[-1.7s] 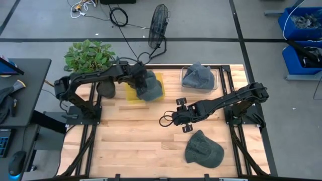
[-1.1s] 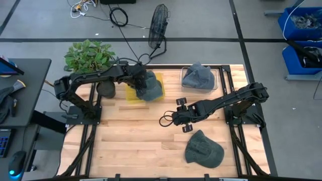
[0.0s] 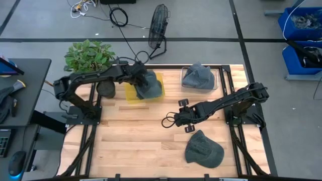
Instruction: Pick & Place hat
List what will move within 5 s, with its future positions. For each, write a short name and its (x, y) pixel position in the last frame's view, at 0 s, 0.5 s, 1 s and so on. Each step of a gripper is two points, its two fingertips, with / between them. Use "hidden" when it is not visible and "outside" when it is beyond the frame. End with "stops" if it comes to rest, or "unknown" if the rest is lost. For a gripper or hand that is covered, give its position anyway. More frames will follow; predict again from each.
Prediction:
robot's left gripper: (145, 82)/(145, 83) (142, 79)/(142, 79) (143, 86)/(144, 86) (143, 83)/(145, 83) (147, 83)/(150, 85) (156, 89)/(156, 89) (154, 87)/(154, 87) (154, 87)/(155, 87) (156, 87)/(156, 88) (153, 87)/(155, 91) (150, 88)/(152, 92)
robot's right gripper: (181, 117)/(180, 113) (180, 118)/(179, 113) (180, 118)/(179, 113) (179, 118)/(178, 113) (179, 118)/(178, 113) (177, 118)/(175, 114) (177, 118)/(175, 114) (178, 120)/(176, 115) (189, 135)/(187, 130) (199, 154)/(196, 145) (204, 153)/(200, 143)

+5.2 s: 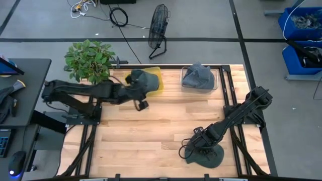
dark green corduroy cap: (204, 151) (181, 123) (154, 86) (145, 79) (146, 82) (145, 83) stops
robot's left gripper: (147, 86)/(149, 90) (139, 82)/(141, 87) (137, 80)/(139, 85) (133, 79)/(135, 84) (133, 79)/(135, 84) (132, 80)/(134, 84) (131, 81)/(133, 85) (131, 81)/(133, 85) (126, 78)/(128, 82) (113, 82)/(116, 85) (127, 103)/(127, 107)
robot's right gripper: (204, 151)/(200, 145) (183, 128)/(183, 127) (158, 81)/(158, 81) (150, 72)/(150, 72) (144, 79)/(144, 79) (142, 78)/(142, 76) (148, 83)/(148, 81) (149, 86)/(149, 86) (156, 77)/(156, 77) (187, 81)/(187, 81) (199, 91)/(199, 91)

